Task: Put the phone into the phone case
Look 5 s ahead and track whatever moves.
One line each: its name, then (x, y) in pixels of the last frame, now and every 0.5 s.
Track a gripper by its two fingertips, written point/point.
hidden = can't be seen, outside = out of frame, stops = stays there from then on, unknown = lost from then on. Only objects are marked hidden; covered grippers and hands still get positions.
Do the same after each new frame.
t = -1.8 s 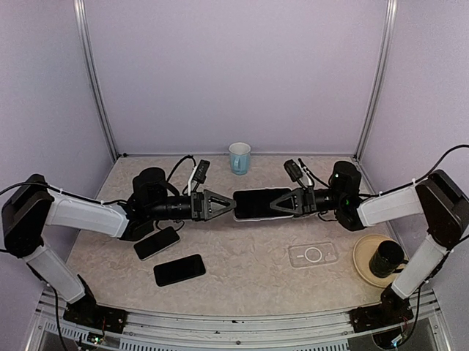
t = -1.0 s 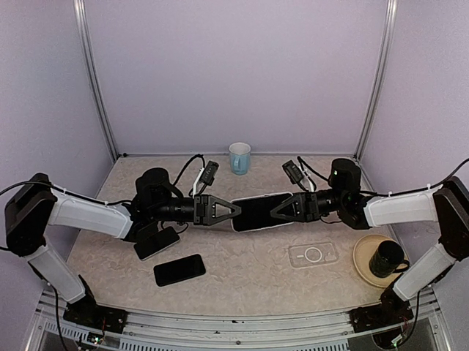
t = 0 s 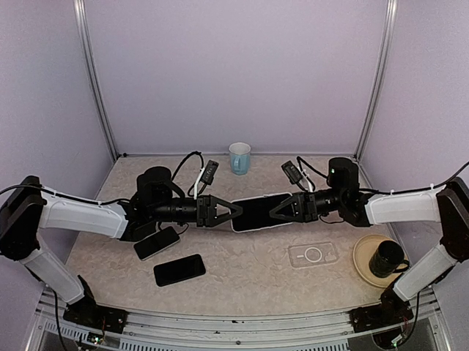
black phone in light-edged case: (263, 213) (263, 212) (264, 212) (265, 208) (268, 198) (268, 200) (268, 203) (268, 205) (266, 207) (264, 209) (259, 214)
robot's left gripper: (239, 209)/(242, 210) (238, 204)/(239, 205) (239, 209)/(240, 209) (237, 204)/(242, 207) (242, 209)/(244, 210) (243, 212)/(244, 212) (236, 207)/(240, 209) (220, 193)/(237, 207) (196, 181)/(219, 205) (228, 186)/(248, 226) (254, 201)/(265, 242)
robot's right gripper: (270, 214)/(269, 213) (273, 216)/(272, 215) (272, 219)/(272, 218) (272, 210)/(271, 209) (276, 199)/(276, 198) (276, 202)/(276, 202) (276, 203)/(276, 202) (276, 205)/(276, 205) (274, 208)/(274, 208) (270, 212)/(270, 212) (263, 219)/(264, 219)

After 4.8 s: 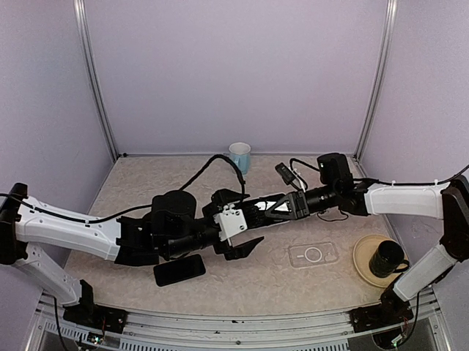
black phone in light-edged case: (260, 213) (258, 216) (255, 218) (253, 221) (252, 220) (252, 219) (251, 217) (250, 215) (249, 214) (246, 209) (239, 194)
robot's left gripper: (248, 197)/(262, 238) (257, 204)/(266, 244) (253, 203)/(263, 241) (254, 204)/(263, 242) (257, 206)/(264, 229) (252, 200)/(263, 237) (245, 204)/(255, 239) (245, 207)/(253, 236) (241, 208)/(250, 236) (237, 202)/(248, 227) (228, 188)/(244, 208)
robot's right gripper: (266, 214)/(266, 214) (262, 222)/(262, 222) (260, 224)/(260, 224) (257, 224)/(258, 224) (257, 224)/(257, 224) (255, 221)/(256, 221) (255, 220)/(255, 220) (255, 220)/(256, 220) (258, 213)/(260, 213) (277, 194)/(283, 193) (287, 198)/(300, 197)

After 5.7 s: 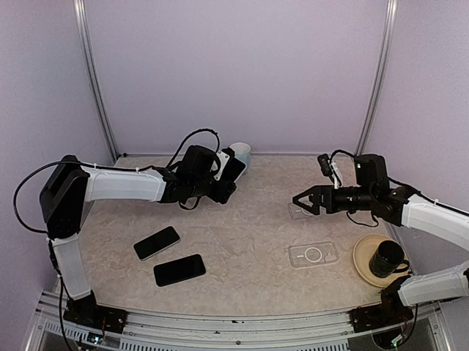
black phone in light-edged case: (229, 173) (203, 179) (188, 186) (185, 188) stops
robot's left gripper: (214, 176)/(234, 188) (189, 179)/(209, 184) (178, 186)/(198, 188) (175, 192)/(195, 194) (172, 192)/(192, 192) (172, 192)/(192, 192) (173, 191)/(194, 191) (171, 190)/(194, 190) (159, 184)/(184, 183) (159, 183)/(186, 187) (160, 186)/(183, 200)

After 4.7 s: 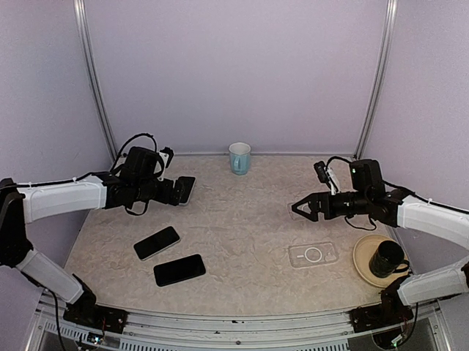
bare black phone with silver edge: (157, 243) (157, 243) (157, 243) (157, 243) (157, 243) (157, 243) (158, 242) (162, 240) (185, 228) (196, 230) (202, 230)
robot's left gripper: (156, 182)/(183, 190) (160, 194)/(180, 212) (157, 217)/(175, 238) (157, 224)/(173, 245) (157, 227)/(174, 247) (161, 230)/(175, 245) (162, 231)/(174, 244) (165, 229)/(178, 243) (192, 212)/(205, 227) (225, 215)/(235, 230) (213, 204)/(231, 227)
robot's right gripper: (293, 207)/(310, 205) (294, 208)/(309, 204) (294, 209)/(309, 204) (295, 208)/(308, 204) (295, 207)/(309, 202) (296, 207)/(310, 202) (296, 206)/(310, 202) (296, 206)/(310, 202) (293, 207)/(306, 204) (287, 210)/(301, 211) (286, 211)/(301, 213)

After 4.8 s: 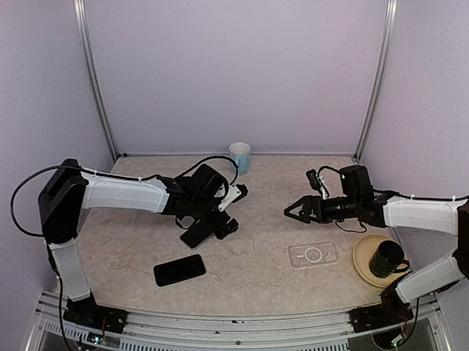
clear phone case with white ring: (309, 209) (309, 209) (309, 209) (309, 209) (309, 209) (307, 210) (296, 212) (281, 216) stops
robot's left gripper: (219, 207)/(236, 229) (198, 206)/(218, 226) (188, 209)/(209, 227) (186, 206)/(208, 222) (183, 207)/(207, 221) (183, 207)/(207, 221) (183, 207)/(206, 221) (186, 212)/(206, 228) (190, 223)/(206, 241) (196, 221)/(210, 238) (198, 222)/(210, 235)
robot's right gripper: (286, 212)/(300, 214) (291, 207)/(309, 208) (315, 196)/(334, 202) (332, 193)/(353, 201) (327, 200)/(341, 206) (322, 200)/(332, 203) (308, 206)/(314, 207) (293, 209)/(306, 210) (300, 195)/(316, 195) (303, 191)/(319, 191) (302, 192)/(318, 192)

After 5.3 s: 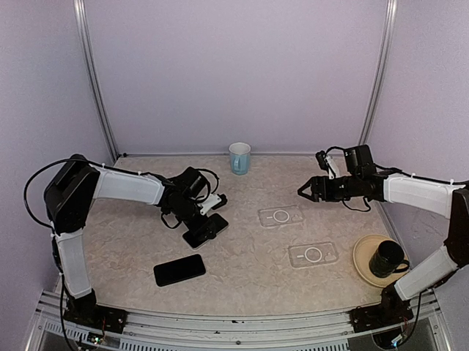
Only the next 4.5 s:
bare black phone with silver edge: (206, 231) (211, 236) (211, 236) (211, 236) (211, 236) (211, 236) (211, 236) (211, 236) (217, 236) (228, 237)
robot's left gripper: (202, 223)/(214, 237) (214, 221)/(227, 240) (214, 214)/(227, 235) (215, 222)/(227, 242) (218, 224)/(227, 239) (218, 224)/(228, 242) (216, 224)/(226, 242) (217, 225)/(226, 241) (221, 226)/(230, 242) (235, 221)/(244, 239)
robot's right gripper: (299, 192)/(313, 193) (279, 205)/(291, 207) (272, 206)/(285, 207) (272, 206)/(285, 207) (273, 206)/(287, 207) (274, 206)/(287, 206) (274, 206)/(287, 206) (273, 206)/(285, 207) (260, 219)/(273, 220) (252, 223)/(263, 225)

